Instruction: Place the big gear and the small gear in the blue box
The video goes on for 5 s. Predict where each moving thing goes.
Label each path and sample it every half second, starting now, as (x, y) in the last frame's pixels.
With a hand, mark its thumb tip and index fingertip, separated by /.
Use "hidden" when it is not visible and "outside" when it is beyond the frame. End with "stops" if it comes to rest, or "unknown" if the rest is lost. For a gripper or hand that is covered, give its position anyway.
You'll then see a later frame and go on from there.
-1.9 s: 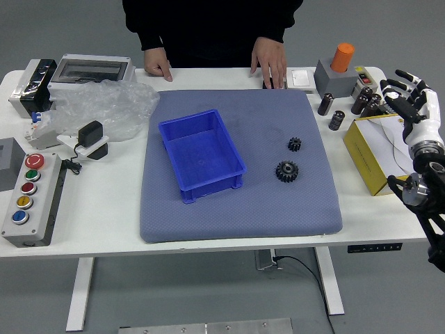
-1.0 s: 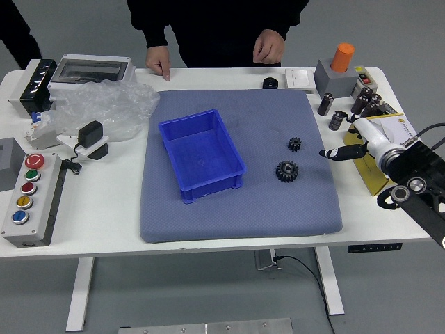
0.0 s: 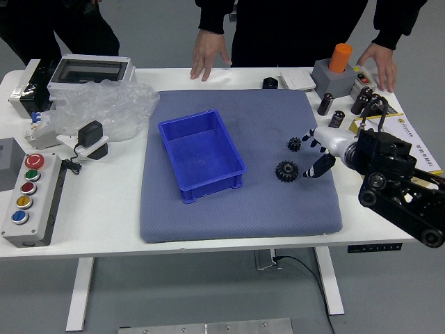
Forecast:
big black gear: (287, 171) (287, 171) (287, 171) (287, 171) (287, 171) (287, 170) (286, 166) (281, 142) (246, 120) (212, 130) (200, 152)
white and black robot hand: (305, 175)/(302, 139) (291, 177)/(285, 147) (289, 182)/(284, 153) (288, 183)/(285, 156) (287, 183)/(285, 159) (286, 182)/(286, 159) (286, 177)/(286, 154) (282, 155)/(281, 131) (248, 135)/(245, 109) (214, 143)/(210, 115) (201, 152)/(199, 118)
human hand of person in black sweatshirt on the left: (230, 63)/(204, 80) (249, 72)/(202, 85) (251, 77)/(201, 85) (248, 76)/(201, 85) (245, 53)/(213, 60) outside outside outside (237, 49)/(230, 49) outside outside
human hand of person in black sweatshirt on the right: (359, 65)/(382, 90) (350, 63)/(387, 91) (350, 63)/(387, 91) (350, 63)/(388, 91) (350, 63)/(388, 91) (350, 63)/(388, 91) (350, 63)/(388, 91) (350, 63)/(388, 91) (350, 63)/(388, 91) (350, 63)/(392, 90) (350, 63)/(392, 90)
human hand of person in dark jacket on the right: (93, 3)/(98, 1) (161, 12)/(168, 10) (164, 17)/(172, 16) (155, 17)/(162, 16) (149, 18)/(156, 16) stops

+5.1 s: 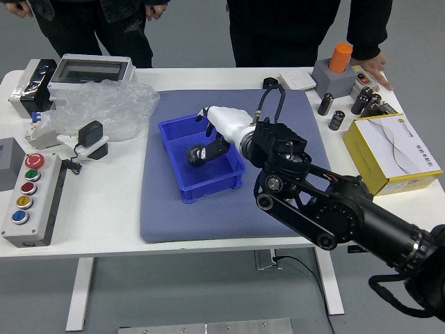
big black gear: (197, 156) (225, 169) stops
small black gear: hidden hidden (295, 144) (295, 144) (295, 144) (295, 144) (295, 144) (294, 144) (294, 138) (294, 126) (266, 108)
white and black robot hand: (199, 154)/(197, 119) (218, 149)/(220, 108) (277, 146)/(283, 117) (283, 142)/(291, 119) (287, 143)/(294, 125) (289, 148)/(293, 133) (288, 150)/(291, 137) (288, 150)/(291, 138) (288, 145)/(291, 133) (288, 131)/(291, 120) (262, 114)/(264, 99)
human hand of person in dark jacket on the right: (149, 19)/(156, 17) (149, 19)/(156, 17) (149, 20)/(156, 18) (149, 20)/(156, 18) (149, 20)/(155, 18) (148, 20)/(155, 18) (116, 17)/(123, 14) (37, 11)/(42, 7) outside outside outside

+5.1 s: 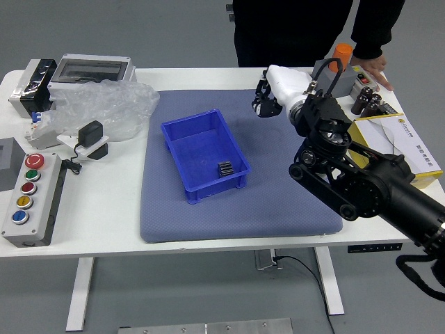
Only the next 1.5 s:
small black gear: (259, 104) (211, 117) (206, 134) (182, 149)
white and black robot hand: (256, 111)/(257, 95) (209, 124)/(207, 108) (204, 141)/(203, 125) (200, 142)/(202, 109)
human hand of person in black sweatshirt on the left: outside outside (220, 15)/(214, 18) (176, 39)/(177, 44)

